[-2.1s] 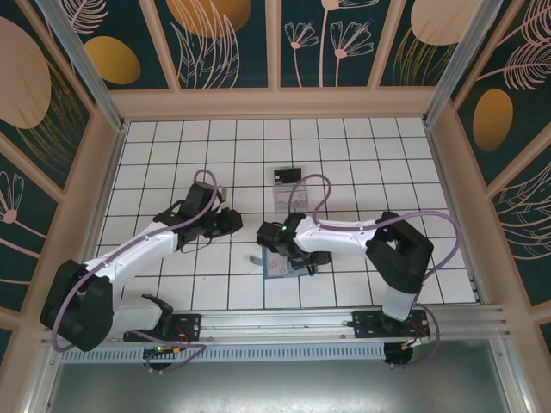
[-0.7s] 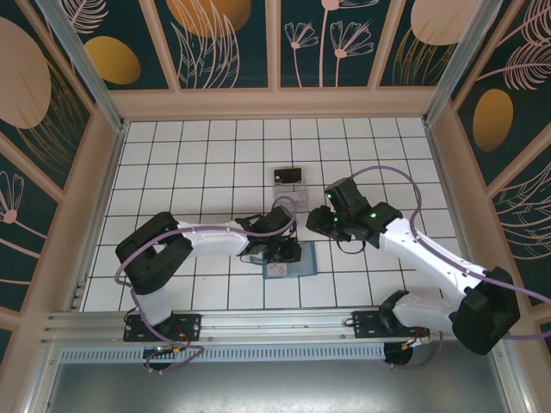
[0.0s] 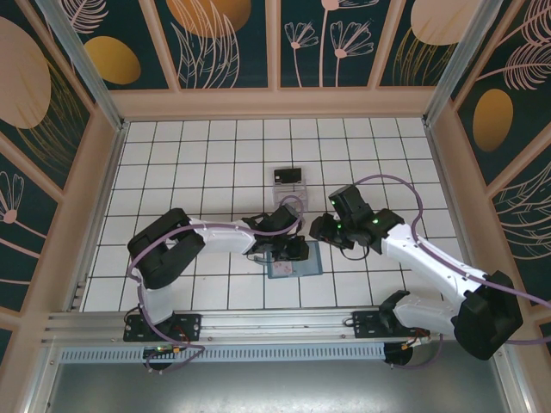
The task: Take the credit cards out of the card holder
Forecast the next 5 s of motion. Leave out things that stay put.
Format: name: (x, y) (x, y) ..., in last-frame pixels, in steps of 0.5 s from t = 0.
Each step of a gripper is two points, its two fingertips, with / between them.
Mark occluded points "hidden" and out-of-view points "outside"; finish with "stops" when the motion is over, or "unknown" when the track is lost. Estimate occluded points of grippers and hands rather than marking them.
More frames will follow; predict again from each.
pale pink credit card: (282, 261) (282, 261) (282, 261) (282, 261) (282, 261) (282, 261) (283, 261) (284, 261) (286, 261) (287, 260) (295, 253)
robot's left gripper: (304, 257)/(307, 256) (291, 244)/(294, 243) (274, 258)/(277, 257) (275, 259)/(276, 258) (274, 258)/(276, 258) (275, 258)/(276, 258) (275, 257)/(276, 257) (273, 258)/(275, 257) (272, 258)/(273, 258) stops
robot's right gripper: (314, 232)/(325, 237) (300, 231)/(307, 235) (291, 250)/(295, 252) (289, 254)/(292, 255) (290, 255)/(293, 256) (290, 255)/(294, 256) (292, 256)/(293, 256) (295, 257)/(295, 257) (295, 258)/(298, 259) (294, 258)/(294, 258) (306, 253)/(306, 253)

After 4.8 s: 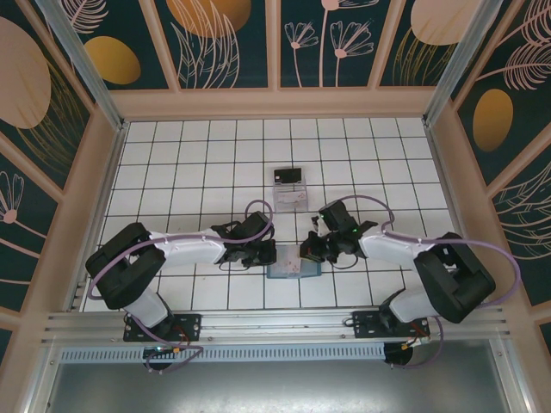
blue card holder: (294, 261) (282, 259) stops
pale pink credit card: (291, 260) (302, 243) (295, 209) (292, 196) (292, 198) stops
pale pink credit card: (281, 262) (270, 260) stops
robot's left gripper: (271, 258)/(273, 258) (260, 257)/(262, 257) (253, 253)/(256, 253) (247, 254)/(250, 253) (245, 255)/(248, 254) (244, 255)/(248, 254) (240, 252)/(244, 251) (227, 240)/(231, 239) (218, 241)/(222, 239) stops
robot's right gripper: (301, 256)/(301, 256) (307, 239)/(307, 239) (299, 203)/(299, 202) (293, 188)/(293, 187) (296, 199)/(296, 199) (291, 201)/(291, 197) (293, 186)/(296, 180) (276, 219)/(281, 218) (251, 252)/(258, 252) (250, 261)/(258, 261) (255, 261)/(264, 261)

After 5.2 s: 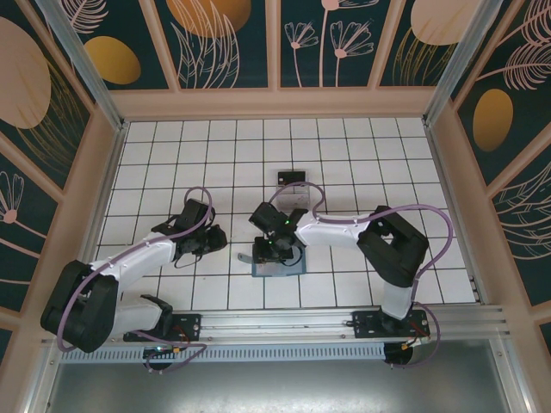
blue card holder: (279, 259) (285, 260) (290, 259) stops
pale pink credit card: (266, 260) (273, 262) (277, 260) stops
robot's left gripper: (219, 242)/(223, 241) (223, 239)/(227, 238) (223, 239)/(227, 239) (224, 237)/(228, 236) (230, 235)/(233, 234) (245, 236)/(249, 236) (245, 237)/(249, 236) (244, 237)/(248, 236) (254, 243)/(256, 242) (266, 256)/(268, 256) (266, 260)/(267, 260)
robot's right gripper: (259, 260)/(268, 260) (267, 260)/(280, 258) (274, 259)/(287, 256) (283, 256)/(296, 252) (301, 257)/(315, 252) (308, 260)/(323, 256) (295, 247)/(310, 244) (279, 247)/(288, 246) (287, 255)/(293, 257) stops

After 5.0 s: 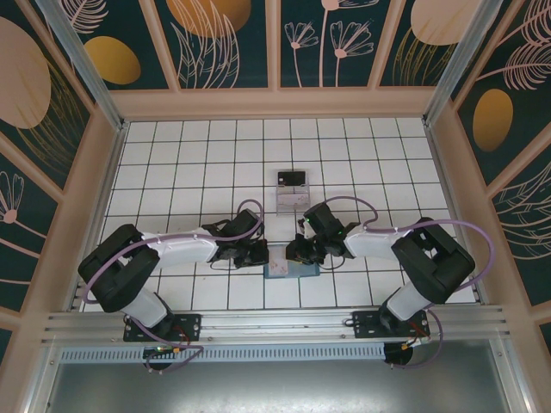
robot's left gripper: (266, 260)/(267, 260) (266, 260)/(267, 260) (266, 260)/(267, 260) (265, 260)/(266, 260) (265, 260)/(266, 260) (264, 259)/(267, 259) (261, 259)/(273, 258) (260, 259)/(271, 259) (260, 259)/(270, 259) (257, 251)/(272, 251) (258, 256)/(273, 258)

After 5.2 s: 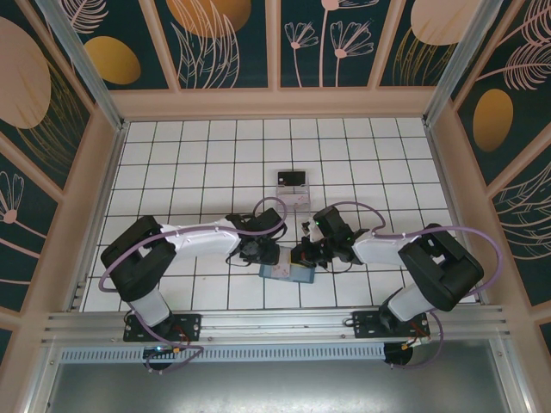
pale pink credit card: (282, 262) (283, 262) (284, 262) (285, 262) (284, 262) (282, 262) (283, 261) (292, 257) (302, 236) (305, 200) (297, 200)
robot's left gripper: (258, 256)/(272, 258) (258, 257)/(271, 258) (258, 257)/(270, 258) (257, 256)/(270, 258) (259, 254)/(274, 255) (260, 257)/(269, 258) (260, 257)/(269, 258) (260, 257)/(268, 258) (255, 255)/(269, 255) (239, 242)/(253, 239) (227, 243)/(242, 239)
robot's right gripper: (290, 261)/(290, 261) (292, 261)/(292, 261) (293, 261)/(294, 261) (295, 262)/(295, 262) (294, 261)/(294, 261) (291, 260)/(295, 262) (288, 260)/(289, 261) (297, 258)/(298, 259) (306, 232)/(307, 232) (307, 200)/(307, 200) (298, 191)/(298, 191)

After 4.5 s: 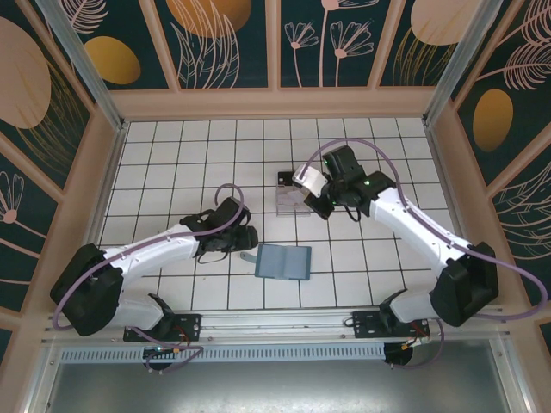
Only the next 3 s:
pale pink credit card: (305, 200) (297, 200) (294, 202) stops
robot's left gripper: (238, 242)/(253, 239) (227, 243)/(242, 239) (225, 243)/(240, 239) (202, 225)/(232, 219) (153, 200)/(183, 194) (144, 193)/(174, 186) (147, 188)/(177, 183)
robot's right gripper: (307, 200)/(307, 200) (298, 191)/(298, 191) (297, 202)/(297, 201) (303, 189)/(313, 161) (364, 197)/(393, 195) (371, 185)/(401, 187) (373, 184)/(402, 189)

